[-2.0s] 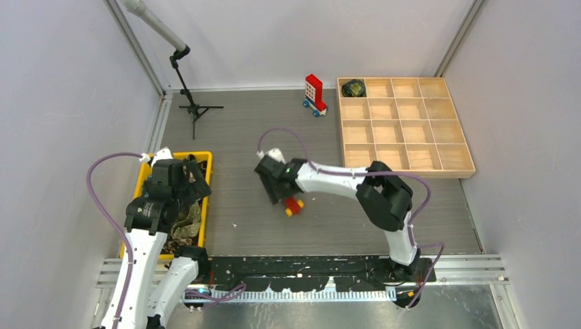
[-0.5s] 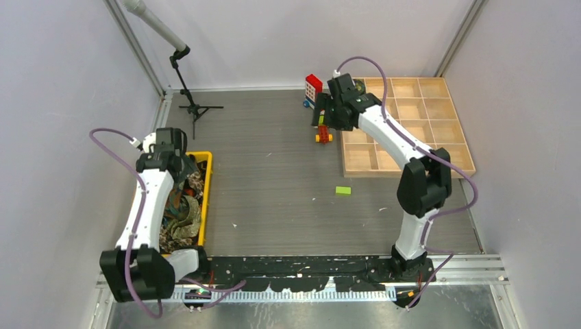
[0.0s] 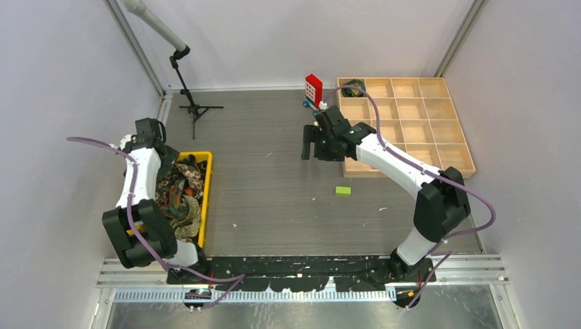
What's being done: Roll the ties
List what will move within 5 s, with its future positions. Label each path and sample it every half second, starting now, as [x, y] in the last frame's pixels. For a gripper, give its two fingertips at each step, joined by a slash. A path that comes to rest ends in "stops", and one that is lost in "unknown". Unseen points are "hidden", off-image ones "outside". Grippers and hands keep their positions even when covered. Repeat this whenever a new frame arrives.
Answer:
brown floral tie: [179, 179] [179, 179] [178, 179] [177, 179] [176, 177] [195, 175] [258, 178] [315, 194] [330, 212] stops
robot's left gripper: [156, 188]/[170, 165] [152, 204]/[162, 180] [159, 197]/[163, 187] [153, 178]/[154, 175] [159, 157]/[160, 156] [211, 124]/[211, 124] [275, 138]/[276, 137] [329, 179]/[329, 178] [320, 195]/[335, 196] [273, 179]/[297, 179] [275, 187]/[297, 187]
robot's right gripper: [304, 157]/[327, 158] [296, 170]/[320, 169] [291, 176]/[315, 173] [293, 175]/[316, 172] [295, 172]/[319, 170] [316, 148]/[343, 150] [366, 138]/[393, 147] [399, 147]/[426, 159] [376, 156]/[404, 164] [347, 178]/[373, 181] [358, 201]/[376, 219]

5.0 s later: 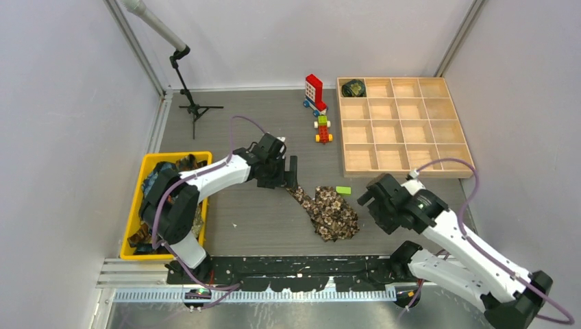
brown floral tie: [328, 213] [328, 213] [326, 213] [326, 211] [329, 206] [329, 208] [323, 207] [317, 207] [313, 206] stops
robot's left gripper: [275, 187]/[297, 187] [276, 180]/[294, 180] [284, 180]/[293, 180] [289, 182]/[290, 182] [274, 182]/[274, 182] [252, 187]/[253, 187] [238, 205]/[239, 205] [227, 206]/[228, 206] [216, 205]/[217, 205] stops
robot's right gripper: [360, 203]/[377, 221] [346, 210]/[357, 231] [347, 221]/[352, 231] [346, 231]/[346, 231] [376, 205]/[376, 205] [412, 207]/[412, 207] [396, 197]/[397, 197] [366, 186]/[389, 198] [390, 183]/[404, 202] [379, 177]/[386, 197] [380, 188]/[380, 190]

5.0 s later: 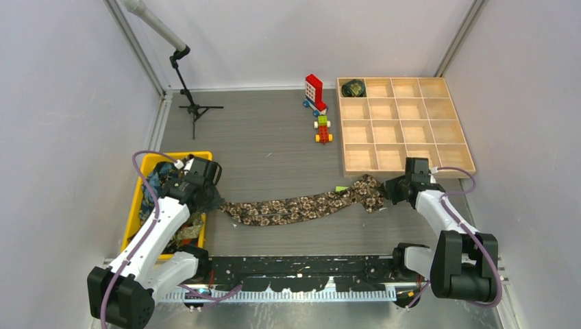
brown floral tie: [310, 203] [310, 202] [310, 202] [310, 201] [310, 201] [310, 201] [308, 198] [311, 203] [320, 213] [323, 213] [325, 213]
robot's left gripper: [216, 206]/[217, 205] [217, 205]/[217, 205] [216, 205]/[217, 205] [216, 205]/[217, 205] [216, 206]/[217, 205] [216, 205]/[217, 205] [218, 205]/[219, 205] [227, 204]/[228, 204] [227, 208]/[228, 207] [218, 201]/[231, 195] [236, 203]/[245, 200]
robot's right gripper: [380, 188]/[381, 190] [385, 177]/[385, 177] [349, 177]/[351, 178] [363, 166]/[378, 181] [372, 186]/[379, 199] [371, 179]/[374, 187] [375, 181]/[375, 181] [396, 183]/[397, 184] [385, 191]/[396, 207] [386, 191]/[397, 204] [385, 192]/[391, 196]

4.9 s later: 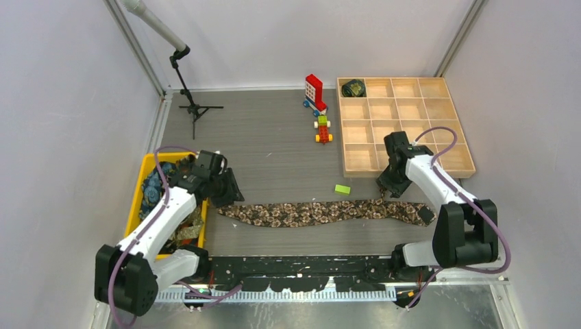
robot's left gripper: [234, 202]/[243, 198] [243, 205]/[249, 203] [244, 208]/[249, 206] [245, 208]/[249, 206] [245, 207]/[249, 206] [246, 207]/[250, 205] [247, 207]/[250, 205] [247, 207]/[250, 206] [248, 202]/[253, 201] [246, 185]/[258, 186] [244, 181]/[256, 182]
robot's right gripper: [383, 189]/[392, 196] [393, 196]/[393, 196] [404, 191]/[405, 191] [383, 188]/[399, 196] [393, 191]/[393, 191] [407, 201]/[407, 201] [414, 211]/[414, 211] [408, 208]/[424, 210] [379, 180]/[401, 185] [329, 204]/[349, 207] [305, 213]/[320, 214]

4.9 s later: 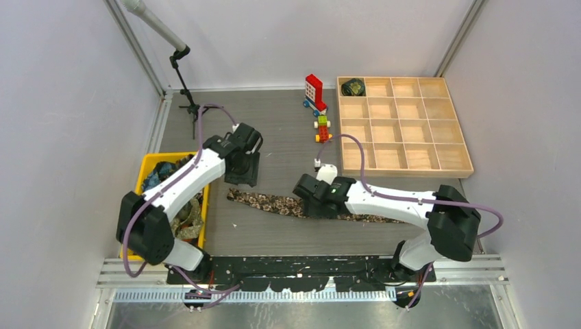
brown floral tie: [329, 209] [330, 209] [330, 208] [332, 209] [332, 209] [332, 209] [333, 210] [339, 210] stops
robot's left gripper: [238, 183]/[252, 185] [268, 188]/[277, 188] [270, 197]/[276, 198] [269, 201]/[276, 202] [264, 191]/[276, 191] [251, 197]/[265, 198] [247, 196]/[261, 197] [238, 196]/[252, 196] [236, 200]/[246, 200] [246, 205]/[253, 205] [247, 208]/[252, 208]
robot's right gripper: [308, 212]/[324, 213] [295, 222]/[302, 222] [291, 215]/[297, 215] [295, 211]/[301, 211] [287, 213]/[293, 213] [330, 206]/[335, 208] [356, 214]/[361, 217] [374, 215]/[380, 218] [387, 187]/[394, 192] [362, 203]/[369, 208] [376, 207]/[381, 211]

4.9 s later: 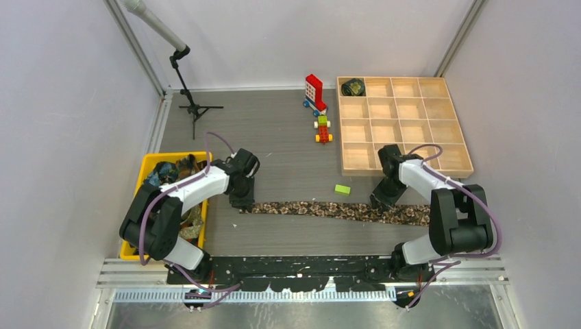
robot's left gripper: [246, 208]/[251, 208] [248, 207]/[253, 206] [233, 206]/[245, 203] [239, 205]/[248, 203] [242, 207]/[244, 207] [237, 207]/[248, 204] [240, 210]/[246, 209] [242, 209]/[245, 207] [239, 210]/[246, 208] [242, 213]/[247, 211] [246, 209]/[247, 209]
robot's right gripper: [375, 207]/[381, 211] [384, 197]/[391, 201] [364, 187]/[379, 193] [345, 191]/[358, 196] [320, 184]/[338, 188] [320, 184]/[338, 189] [319, 185]/[335, 189] [296, 193]/[313, 195] [284, 198]/[300, 200] [281, 198]/[297, 200] [278, 201]/[293, 202]

